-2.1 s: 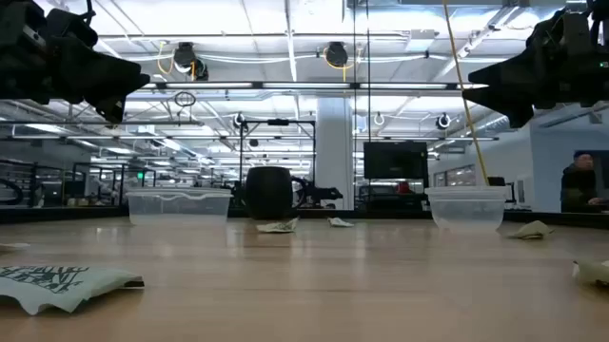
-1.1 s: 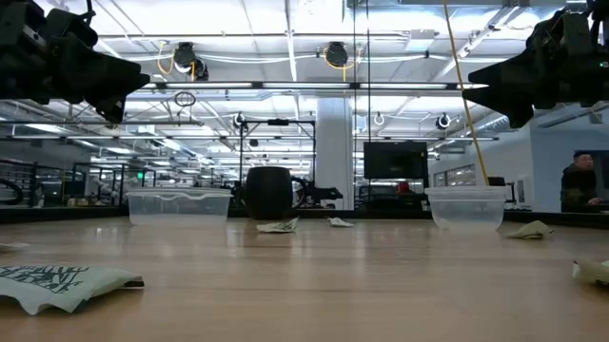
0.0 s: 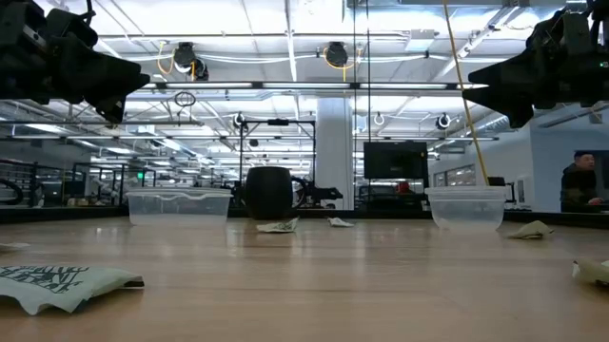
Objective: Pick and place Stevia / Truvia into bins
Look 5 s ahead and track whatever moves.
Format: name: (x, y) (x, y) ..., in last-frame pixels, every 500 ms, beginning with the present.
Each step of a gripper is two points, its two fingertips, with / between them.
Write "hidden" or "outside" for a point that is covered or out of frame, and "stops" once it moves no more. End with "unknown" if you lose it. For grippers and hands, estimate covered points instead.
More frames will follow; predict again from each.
robot's left gripper: (148, 78)/(139, 69) (148, 78)/(139, 69) (148, 78)/(139, 69) (148, 78)/(139, 69) (148, 77)/(139, 69) (148, 78)/(139, 69) (160, 93)/(159, 84) (160, 100)/(160, 92) (160, 100)/(159, 91) (159, 100)/(157, 90) (149, 108)/(143, 98)

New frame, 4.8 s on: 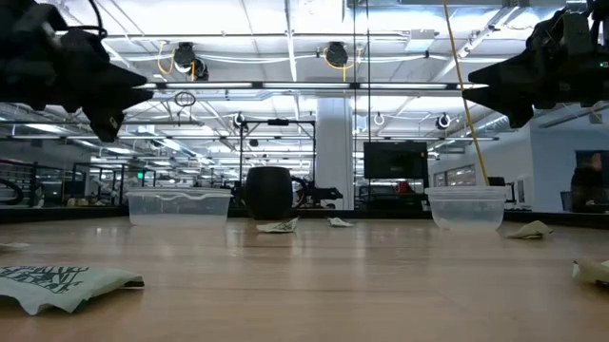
robot's left gripper: (149, 94)/(142, 82) (160, 83)/(153, 73) (175, 70)/(172, 63) (180, 70)/(177, 63) (180, 69)/(177, 62) (180, 70)/(177, 63) (184, 61)/(182, 54) stops
robot's right gripper: (475, 90)/(471, 101) (471, 84)/(470, 94) (471, 63)/(475, 73) (468, 23)/(459, 35) (472, 32)/(456, 52) outside outside outside outside outside outside

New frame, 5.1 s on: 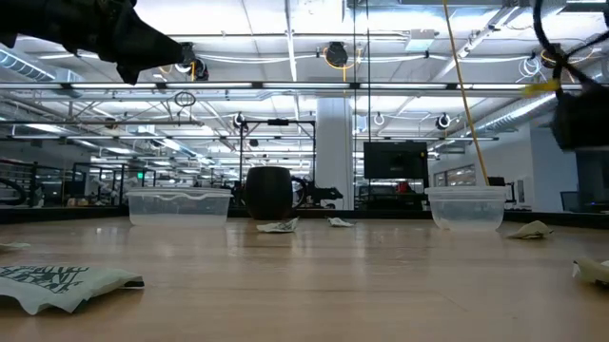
green Stevia packet: hidden (473, 131) (468, 140) (462, 152) (458, 181) (453, 209) (452, 215) stops
robot's left gripper: (185, 56)/(183, 48) (185, 54)/(183, 47) (186, 52)/(183, 46) (186, 53)/(183, 46) (185, 54)/(183, 47) (185, 57)/(182, 50) (142, 124)/(139, 114) outside outside outside outside
robot's right gripper: outside (473, 123)/(473, 123) (457, 84)/(457, 84) (471, 151)/(471, 151) (468, 177)/(468, 177) (462, 175)/(461, 173) (403, 99)/(404, 101) (389, 100)/(390, 102) (386, 79)/(387, 83) (383, 49)/(383, 53) (383, 53)/(383, 56)

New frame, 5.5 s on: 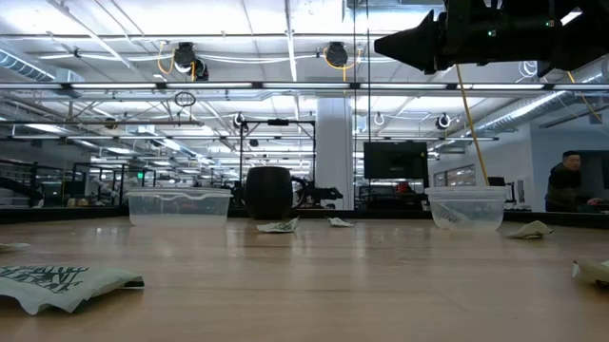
green Stevia packet: hidden hidden hidden hidden hidden hidden (136, 124) (183, 152) (186, 196) (183, 209) (181, 214)
robot's left gripper: outside outside outside outside outside outside (132, 128)/(132, 129) (198, 147)/(199, 147) (180, 202)/(180, 204) (183, 205)/(184, 207) (193, 195)/(197, 197)
robot's right gripper: (382, 48)/(383, 50) (382, 49)/(383, 51) (382, 49)/(383, 51) (382, 44)/(383, 46) (383, 36)/(383, 38) (382, 40)/(383, 42) (383, 34)/(383, 36) (383, 35)/(383, 37) (382, 40)/(383, 42) stops

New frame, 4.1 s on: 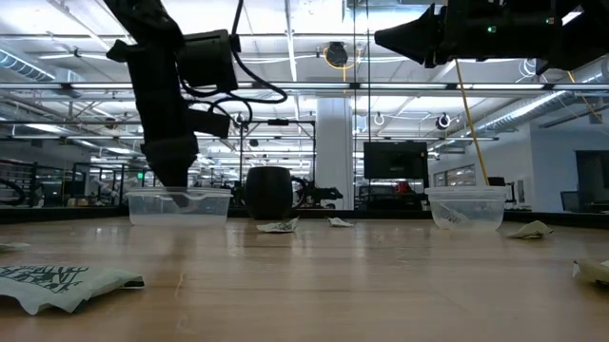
green Stevia packet: (185, 205) (182, 210) (180, 215) stops
green Stevia packet: (8, 247) (8, 247) (8, 247) (8, 247) (8, 247) (8, 247) (8, 247) (6, 243) (3, 243) (70, 217) (154, 180)
robot's left gripper: (183, 205)/(183, 206) (184, 205)/(185, 208) (195, 187)/(199, 187) (192, 114)/(192, 101) (134, 80)/(117, 58) (45, 145)/(12, 127) (8, 218)/outside (14, 245)/outside outside (89, 220)/(80, 222) (189, 162)/(189, 163)
robot's right gripper: (382, 40)/(383, 42) (382, 39)/(383, 42) (382, 43)/(383, 45) (382, 58)/(383, 61) (385, 85)/(385, 90) (385, 75)/(384, 80) stops

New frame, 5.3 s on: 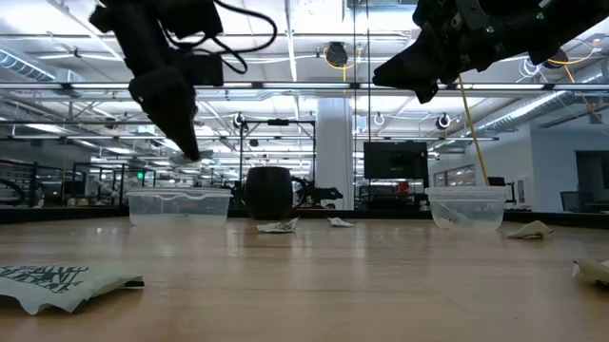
green Stevia packet: (191, 157) (196, 184) (201, 199) (205, 205) stops
robot's left gripper: (198, 159)/(198, 159) (200, 190)/(200, 190) (202, 196)/(201, 197) (214, 164)/(213, 164) (227, 134)/(227, 132) stops
robot's right gripper: (385, 76)/(384, 80) (386, 78)/(385, 83) (387, 82)/(386, 85) (362, 115)/(363, 117) (355, 172)/(359, 173) (356, 177)/(360, 178) (351, 203)/(356, 204) (354, 213)/(359, 213) (346, 201)/(347, 202) (351, 196)/(352, 196) (352, 200)/(355, 199)

